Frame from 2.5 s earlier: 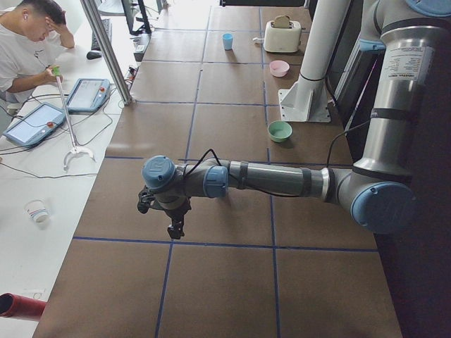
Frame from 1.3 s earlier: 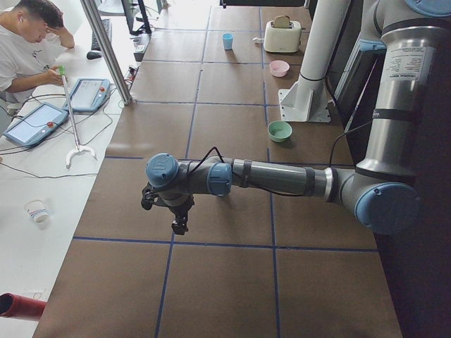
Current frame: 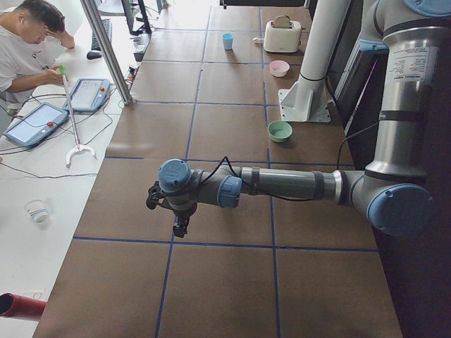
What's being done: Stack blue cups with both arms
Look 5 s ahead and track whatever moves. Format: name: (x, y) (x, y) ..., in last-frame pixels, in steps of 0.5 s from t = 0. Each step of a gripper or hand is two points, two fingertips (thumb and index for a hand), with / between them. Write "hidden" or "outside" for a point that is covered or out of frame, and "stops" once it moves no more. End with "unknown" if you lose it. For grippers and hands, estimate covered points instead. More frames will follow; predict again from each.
blue cup: hidden hidden hidden (221, 185) (221, 184) (221, 184) (221, 183) hidden hidden hidden (230, 99)
robot's left gripper: (186, 232)/(194, 209) (186, 230)/(195, 207) (199, 210)/(203, 189) (214, 202)/(217, 182) (222, 203)/(225, 185) (222, 201)/(225, 188) (215, 179)/(215, 179) (216, 119)/(216, 118) (228, 102)/(228, 102) (231, 103)/(231, 102) (228, 101)/(228, 95)
robot's right gripper: (225, 9)/(223, 4) (225, 9)/(223, 4) (225, 9)/(223, 4) (225, 11)/(223, 6) (225, 12)/(223, 6) (226, 12)/(224, 7) (226, 13)/(224, 8) (224, 15)/(221, 10) (224, 16)/(221, 11) (224, 16)/(221, 11) (222, 22)/(220, 17)

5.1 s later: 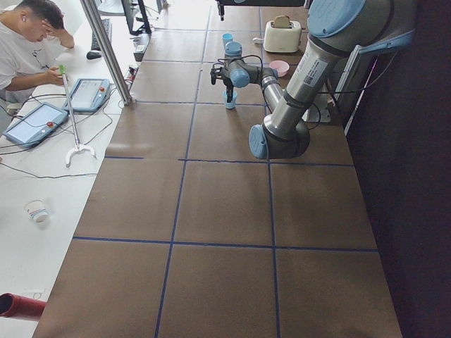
blue cup: (228, 42) hidden hidden hidden hidden (218, 54) (221, 64) (224, 76) (227, 83) (229, 85) (230, 87)
hand on the right: (48, 32)/(43, 22) (48, 32)/(44, 22) (49, 32)/(45, 23) (49, 32)/(46, 23) (48, 33)/(45, 25) (48, 33)/(43, 27) (48, 32)/(48, 23) (48, 31)/(53, 19) (48, 30)/(56, 16) (47, 30)/(56, 17) (46, 30)/(54, 21)
robot's left gripper: (227, 101)/(227, 93) (217, 97)/(217, 84) (217, 98)/(216, 84) (217, 97)/(216, 83) (212, 96)/(212, 82) (201, 108)/(203, 92) (196, 120)/(199, 104) stops
robot's right gripper: (222, 24)/(221, 18) (225, 34)/(225, 29) (228, 37)/(228, 32) (230, 41)/(230, 39) (227, 40)/(227, 40) (218, 51)/(218, 51) (223, 70)/(223, 70) (228, 81)/(228, 80) (230, 83)/(230, 83) stops

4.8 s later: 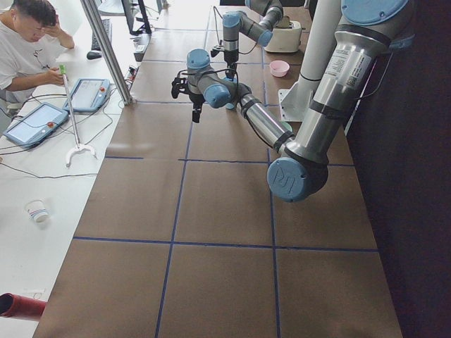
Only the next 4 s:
blue cup: (230, 87) hidden hidden (230, 96) stops
hand on the right: (46, 30)/(56, 18) (46, 31)/(51, 26) (47, 30)/(50, 24) (47, 29)/(49, 22) (46, 31)/(49, 25) (46, 34)/(48, 27) (46, 32)/(48, 25) (46, 30)/(48, 22) (46, 29)/(49, 20)
robot's left gripper: (197, 122)/(200, 106) (197, 122)/(201, 106) (193, 140)/(200, 124) (177, 184)/(188, 166) (171, 207)/(182, 186) (174, 218)/(182, 195) (178, 228)/(186, 205) (182, 235)/(190, 211) (186, 238)/(194, 214)
robot's right gripper: (232, 84)/(232, 84) (232, 86)/(234, 82) (223, 63)/(227, 57) (216, 33)/(217, 26) (220, 13)/(219, 7) (222, 8)/(220, 3) stops

